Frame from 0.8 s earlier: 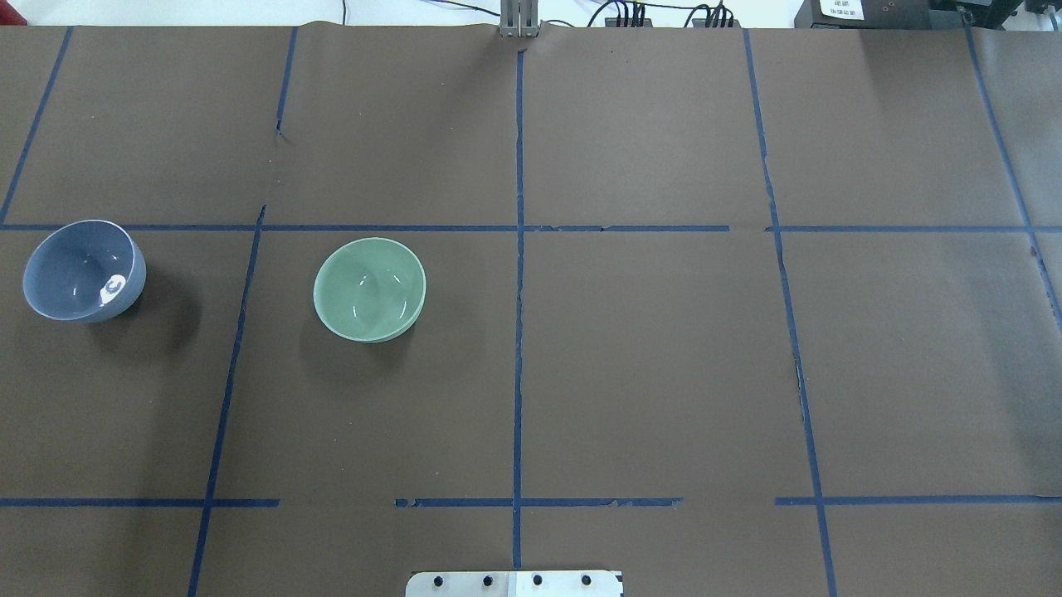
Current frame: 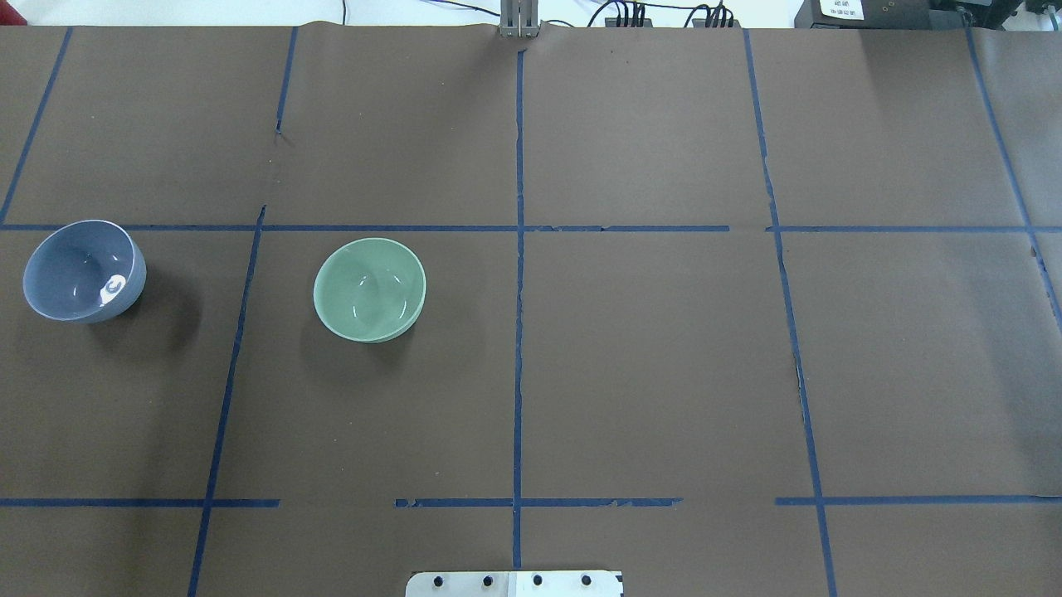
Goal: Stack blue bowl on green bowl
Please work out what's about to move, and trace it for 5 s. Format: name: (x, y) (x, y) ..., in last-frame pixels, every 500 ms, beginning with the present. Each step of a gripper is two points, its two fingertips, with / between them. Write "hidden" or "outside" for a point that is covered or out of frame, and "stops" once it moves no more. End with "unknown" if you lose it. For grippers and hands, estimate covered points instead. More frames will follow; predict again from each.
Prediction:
blue bowl: (85, 272) (85, 272) (85, 272) (85, 272) (86, 272) (88, 272) (97, 266) (126, 256) (220, 264) (313, 272) (369, 277)
robot's left gripper: outside outside outside outside/(37, 262) (13, 269)/(52, 267) (32, 274)/(49, 273) (41, 272)/(44, 271) (48, 251)/(52, 251) (161, 244)/(165, 243) (298, 287)/(301, 286) (313, 297)/(316, 296)

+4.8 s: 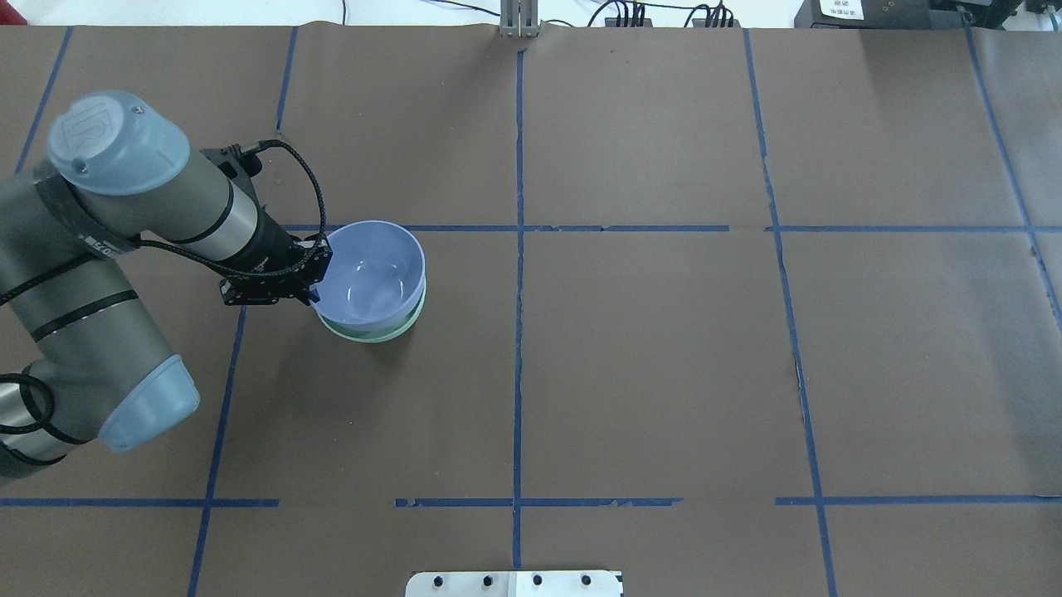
robot's left gripper: (310, 298)/(313, 297) (316, 296)/(319, 295) (315, 301)/(317, 300) (312, 305)/(326, 299) (260, 293)/(323, 265) (87, 241)/(157, 235) outside outside outside outside outside

